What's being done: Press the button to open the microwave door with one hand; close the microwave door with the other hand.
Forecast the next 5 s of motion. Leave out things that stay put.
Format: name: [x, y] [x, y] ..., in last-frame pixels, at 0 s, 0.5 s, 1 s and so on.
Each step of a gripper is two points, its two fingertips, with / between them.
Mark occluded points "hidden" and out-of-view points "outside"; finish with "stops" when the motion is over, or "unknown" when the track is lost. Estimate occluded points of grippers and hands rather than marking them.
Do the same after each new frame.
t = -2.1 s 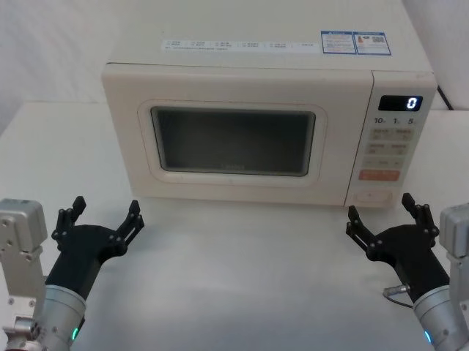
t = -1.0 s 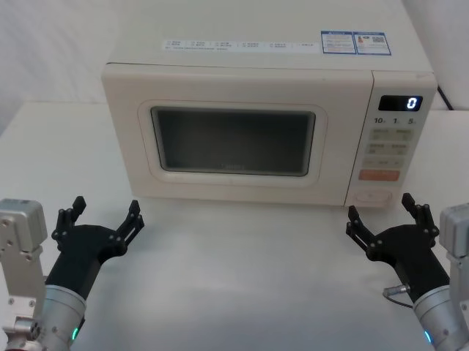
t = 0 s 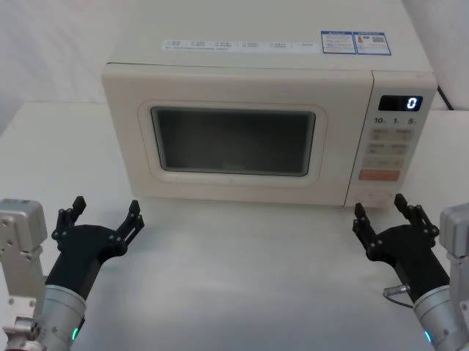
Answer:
right gripper: [358, 205]/[399, 196] [372, 204]/[388, 200] [379, 204]/[385, 203] [380, 203]/[386, 203] [376, 207]/[382, 207] [373, 205]/[379, 204] [374, 201]/[380, 201] [375, 198]/[381, 197] [375, 195]/[381, 194] [373, 192]/[379, 191] [371, 191]/[377, 190]

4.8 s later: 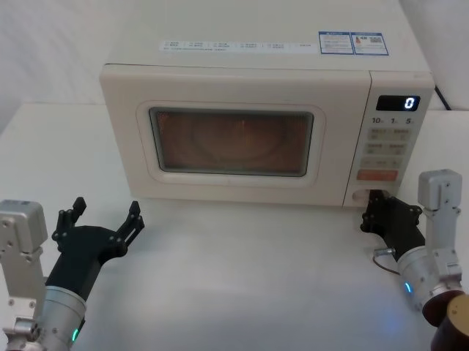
white microwave door: [235, 136] [237, 143] [206, 167] [174, 191] [149, 210] stops
right gripper: [372, 191]/[378, 190] [370, 190]/[376, 189] [374, 197]/[380, 196] [378, 203]/[384, 202] [383, 212]/[388, 211] [387, 220]/[403, 216] [382, 224]/[418, 215] [378, 226]/[424, 214] stops

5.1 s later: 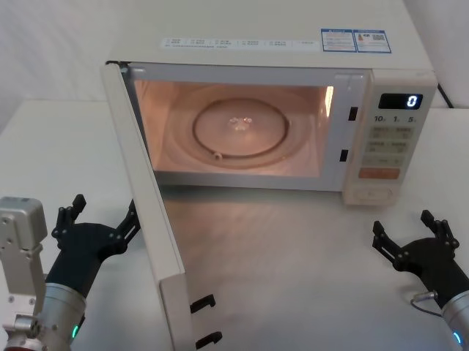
left gripper: [81, 197]/[135, 200] [81, 197]/[135, 201] [81, 199]/[135, 203] [81, 199]/[135, 203] [83, 198]/[132, 202] [94, 199]/[122, 201] [101, 202]/[111, 202] [101, 202]/[107, 202] [91, 197]/[97, 197] [81, 188]/[88, 190] [93, 180]/[100, 184]

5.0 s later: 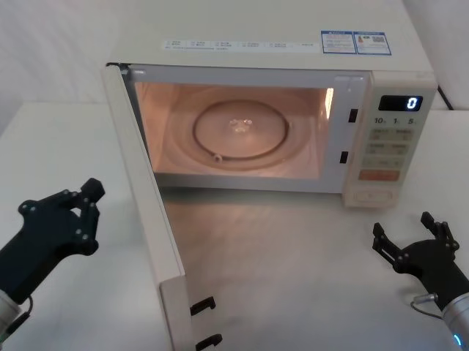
white microwave door: [149, 210] [157, 210] [183, 201] [207, 191] [217, 178] [228, 164] [236, 152] [237, 144] [238, 141] [238, 138] [237, 136]
left gripper: [93, 180]/[100, 184] [125, 178]/[132, 183] [155, 167]/[161, 171] [182, 154]/[188, 159] [198, 138]/[204, 143] [214, 123]/[220, 127] [225, 108]/[231, 112] [227, 101]/[233, 104] [227, 100]/[233, 103] [226, 97]/[232, 100] [226, 95]/[232, 98]

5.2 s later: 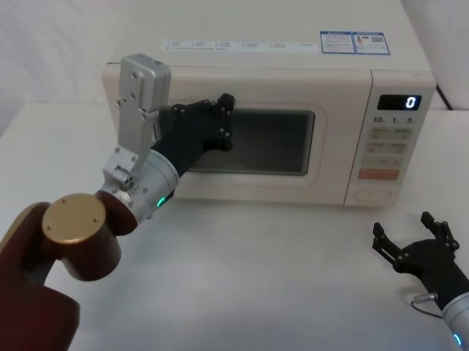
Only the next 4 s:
left gripper: [226, 94]/[232, 97] [223, 95]/[229, 98] [204, 112]/[214, 116] [176, 130]/[199, 139] [143, 155]/[184, 168] [126, 181]/[174, 195] [123, 193]/[170, 205] stops

